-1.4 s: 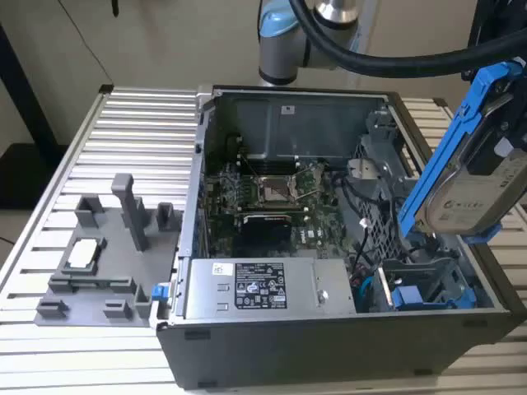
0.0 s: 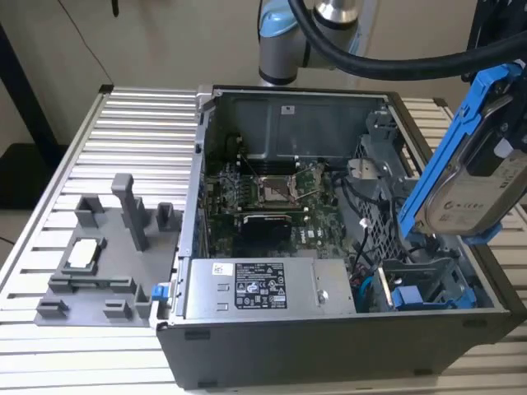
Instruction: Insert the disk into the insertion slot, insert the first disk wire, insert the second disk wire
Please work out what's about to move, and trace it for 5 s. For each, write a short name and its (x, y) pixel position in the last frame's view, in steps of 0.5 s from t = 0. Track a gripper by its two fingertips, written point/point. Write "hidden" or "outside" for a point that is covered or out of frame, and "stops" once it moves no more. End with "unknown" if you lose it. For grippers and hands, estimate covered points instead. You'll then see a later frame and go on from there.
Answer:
hard disk in blue caddy: (483, 163) (480, 169) (477, 175) (474, 182) (471, 188) (467, 195) (463, 201) (459, 207) (456, 212) (454, 217) (451, 222)
gripper: (450, 161)/(460, 176) (451, 165)/(461, 181) (450, 171)/(459, 186) (446, 177)/(456, 192) (442, 183)/(451, 199) (438, 189)/(448, 204) (435, 193)/(444, 209) (433, 198)/(441, 213) (431, 202)/(439, 217) (430, 206)/(438, 221) (428, 211)/(436, 226)

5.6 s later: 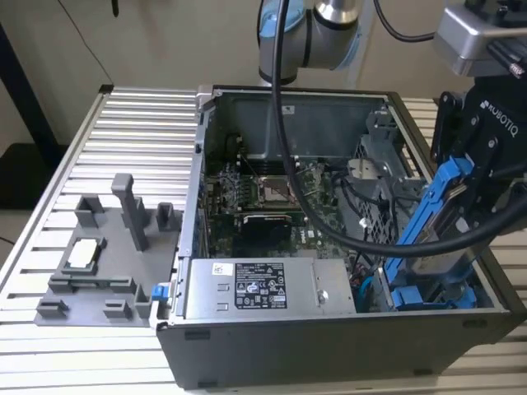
hard disk in blue caddy: (446, 228) (445, 229) (444, 232) (441, 235) (439, 238) (436, 241) (434, 245) (431, 249) (427, 255) (425, 259) (423, 263)
gripper: (424, 215)/(431, 230) (423, 217)/(431, 232) (422, 219)/(430, 234) (421, 222)/(428, 237) (418, 224)/(425, 239) (415, 227)/(422, 241) (411, 231)/(418, 245) (408, 235)/(414, 250) (405, 240)/(411, 254) (403, 243)/(409, 258) (403, 244)/(408, 258)

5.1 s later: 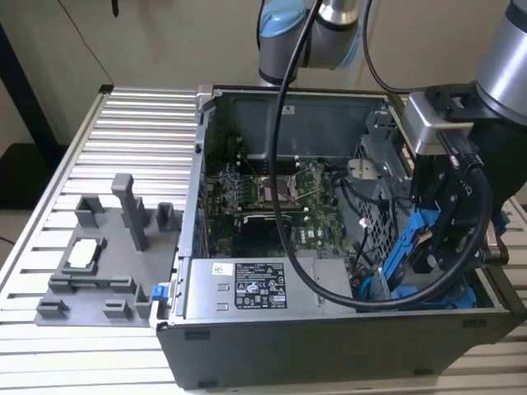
hard disk in blue caddy: (422, 263) (412, 284) (408, 290) stops
gripper: (402, 243)/(409, 258) (401, 239)/(411, 262) (408, 229)/(418, 252) (416, 216)/(427, 240) (422, 212)/(433, 235) (433, 210)/(445, 234) (439, 209)/(451, 232) (435, 207)/(448, 230) (434, 207)/(447, 229) (431, 205)/(444, 227) (431, 204)/(444, 226)

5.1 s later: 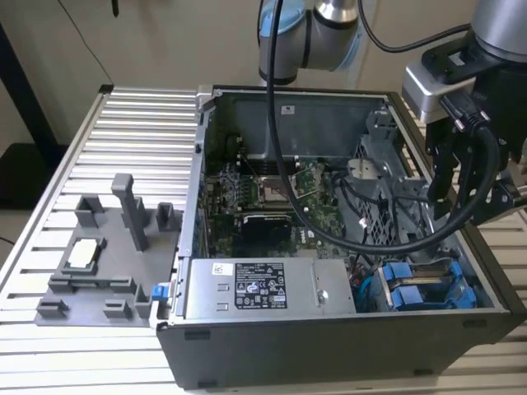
gripper: (431, 204)/(444, 226) (431, 204)/(444, 226) (431, 205)/(444, 226) (434, 211)/(440, 221) (435, 213)/(439, 219) (435, 214)/(438, 219) (433, 216)/(437, 222) (434, 219)/(437, 224) (436, 222)/(439, 227) (438, 225)/(441, 231) (437, 228)/(440, 233)

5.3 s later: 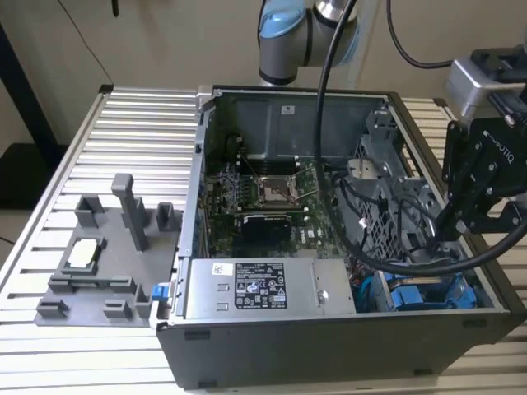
gripper: (436, 229)/(438, 235) (435, 232)/(438, 238) (436, 237)/(439, 243) (435, 242)/(438, 247) (434, 245)/(437, 250) (435, 248)/(437, 254) (434, 250)/(436, 256) (431, 250)/(433, 256) (431, 252)/(433, 257) stops

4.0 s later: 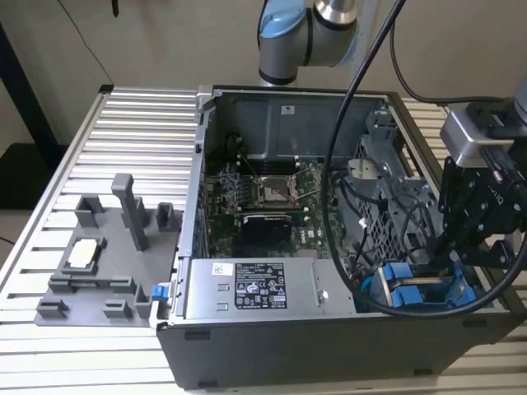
gripper: (431, 252)/(433, 257) (431, 253)/(433, 259) (430, 255)/(432, 260) (429, 256)/(431, 262) (428, 258)/(430, 263) (428, 254)/(432, 264) (436, 244)/(441, 254) (446, 232)/(450, 243) (449, 227)/(455, 238) (446, 221)/(451, 232) (439, 209)/(444, 219)

